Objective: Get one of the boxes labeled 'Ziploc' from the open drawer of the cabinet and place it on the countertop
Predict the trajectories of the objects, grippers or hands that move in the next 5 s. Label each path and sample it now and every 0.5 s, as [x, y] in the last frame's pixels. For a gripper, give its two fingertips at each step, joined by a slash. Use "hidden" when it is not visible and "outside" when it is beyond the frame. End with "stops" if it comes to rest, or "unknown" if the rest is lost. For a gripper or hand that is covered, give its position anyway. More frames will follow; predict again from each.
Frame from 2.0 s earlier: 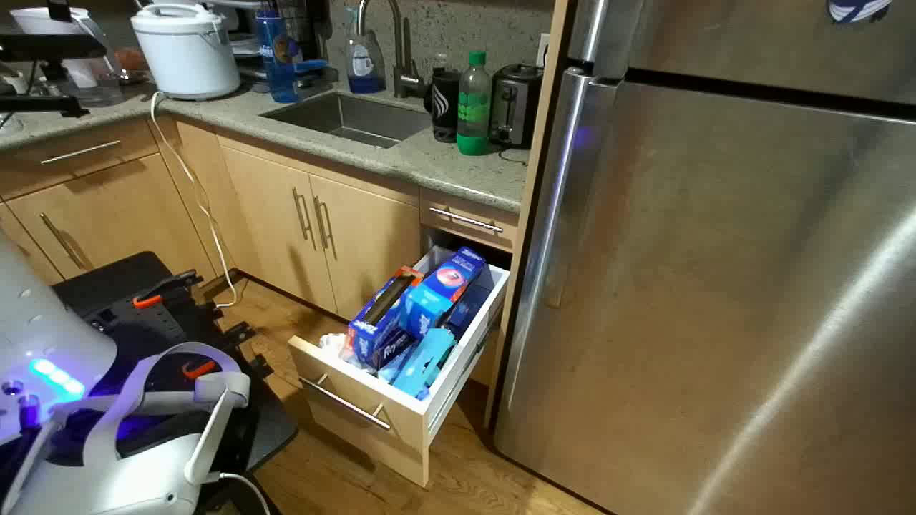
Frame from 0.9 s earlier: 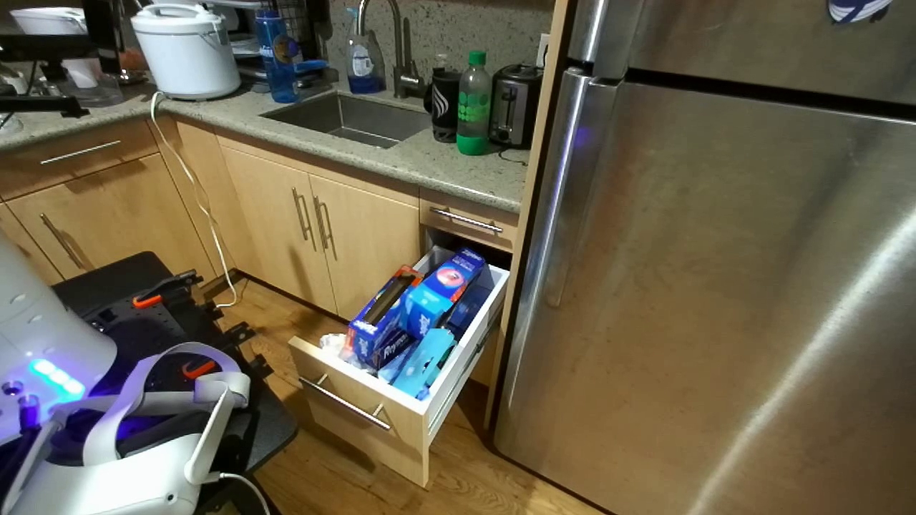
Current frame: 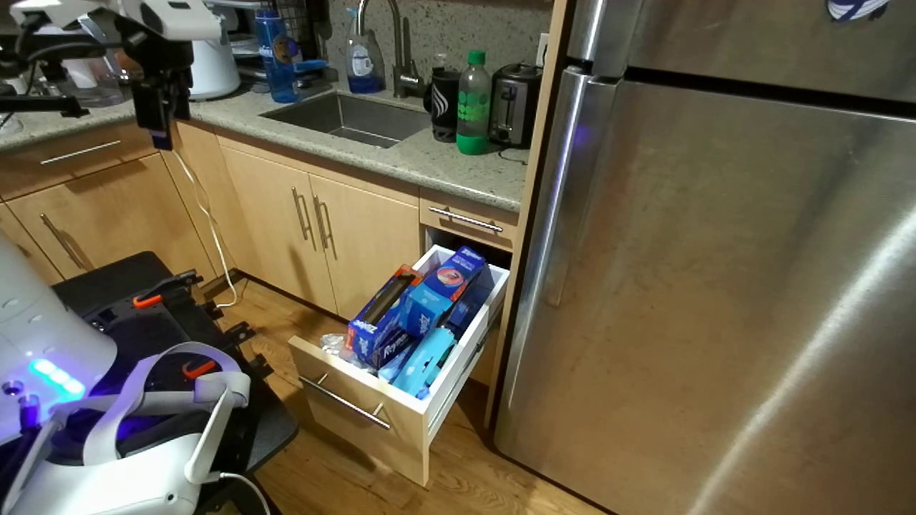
gripper: [168, 148]/[183, 119] [194, 149]/[207, 125] [211, 151]/[221, 128] [288, 185]/[290, 166] [318, 207]/[313, 191] [322, 213]/[315, 199] [335, 235]/[322, 222] [355, 253]/[333, 239] [381, 257]/[351, 249] [379, 257]/[349, 249] [379, 271]/[346, 264]

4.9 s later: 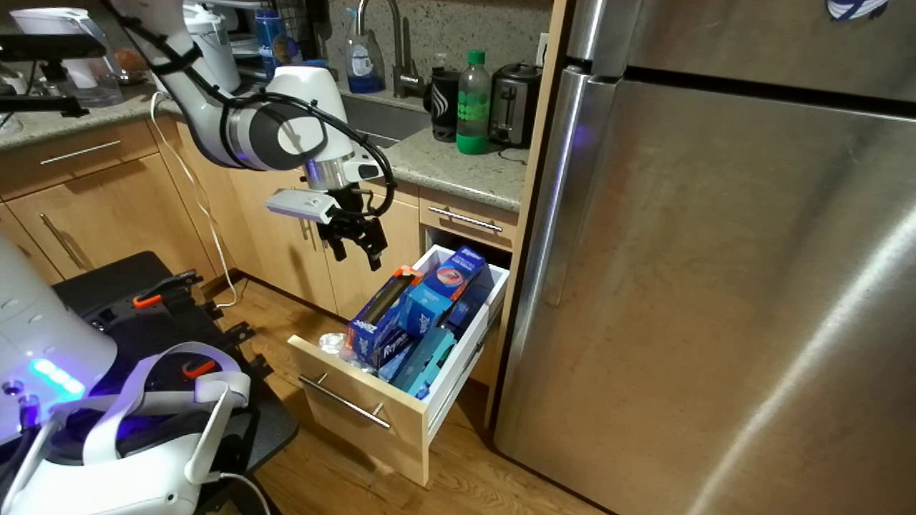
gripper: [377, 267]/[344, 259] [381, 285]/[346, 276] [383, 301]/[349, 289] [385, 324]/[351, 309] [396, 320]/[362, 306] [389, 309]/[355, 296] [393, 312]/[358, 298] [402, 323]/[366, 308] [400, 313]/[364, 298] stops

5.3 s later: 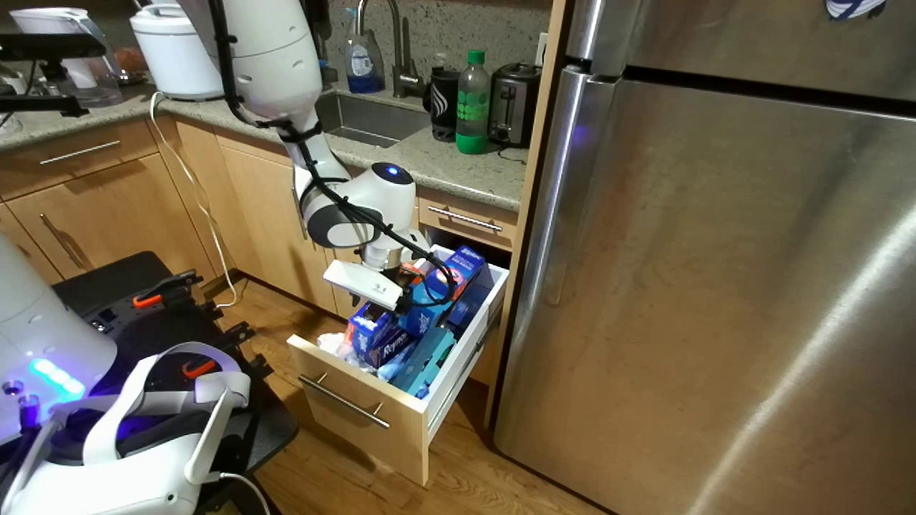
blue and orange Ziploc box: [384, 313] [386, 309] [388, 305] [391, 301] [401, 289] [410, 276] [421, 251] [431, 228] [437, 226] [445, 220] [454, 204]
gripper: [394, 320]/[358, 306] [393, 321]/[364, 309] [383, 318]/[373, 314] [383, 311]/[381, 310] [395, 299]/[393, 299] [403, 286]/[401, 285] [414, 265]/[412, 264] [422, 238]/[420, 238] [436, 225]/[426, 222] [439, 216]/[438, 216] [450, 205]/[449, 205]

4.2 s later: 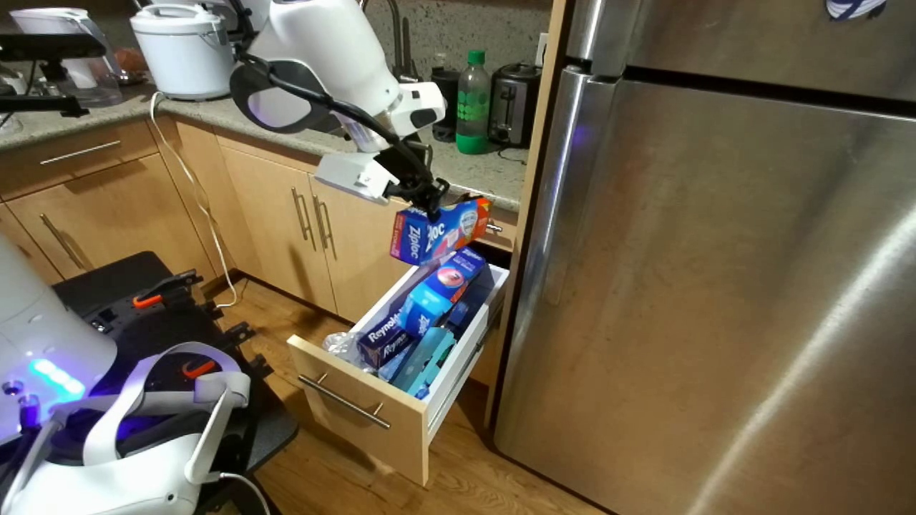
blue and orange Ziploc box: [439, 229] [449, 213] [458, 198] [467, 182] [474, 168] [479, 165] [481, 162] [481, 150] [482, 143] [484, 142] [490, 146]
gripper: [437, 219]/[434, 218] [442, 214]/[440, 213] [455, 197]/[454, 196] [463, 175]/[461, 175] [469, 164]/[467, 164] [475, 160]/[473, 160] [476, 160]/[475, 160] [478, 145]/[476, 145] [477, 141]/[475, 142] [482, 137]/[481, 137] [488, 140]/[487, 140]

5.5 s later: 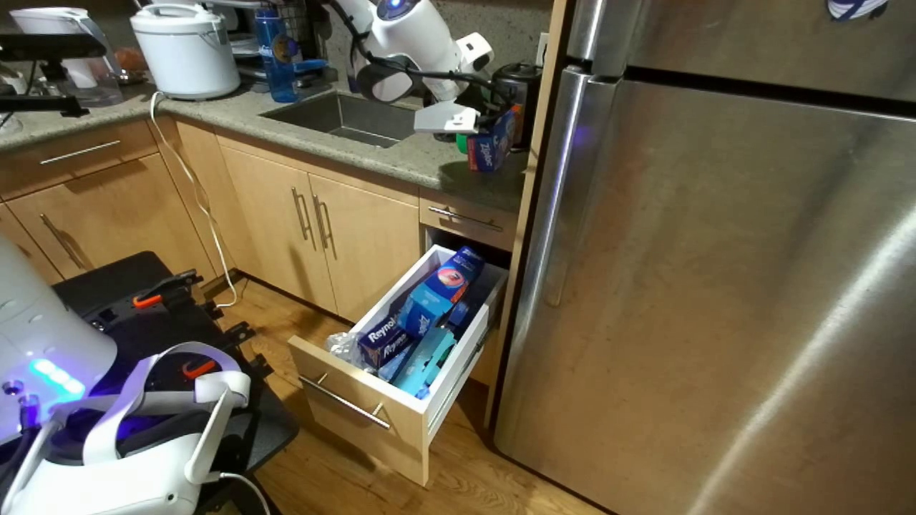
gripper: [491, 134]/[490, 134] [489, 138]/[488, 138] [483, 143]/[483, 143] [482, 146]/[481, 146] [482, 148]/[481, 148] [482, 148]/[481, 148] [482, 148]/[481, 148] [487, 148]/[478, 148] [503, 143]/[475, 143] [511, 130]/[478, 131] [501, 118]/[466, 122]

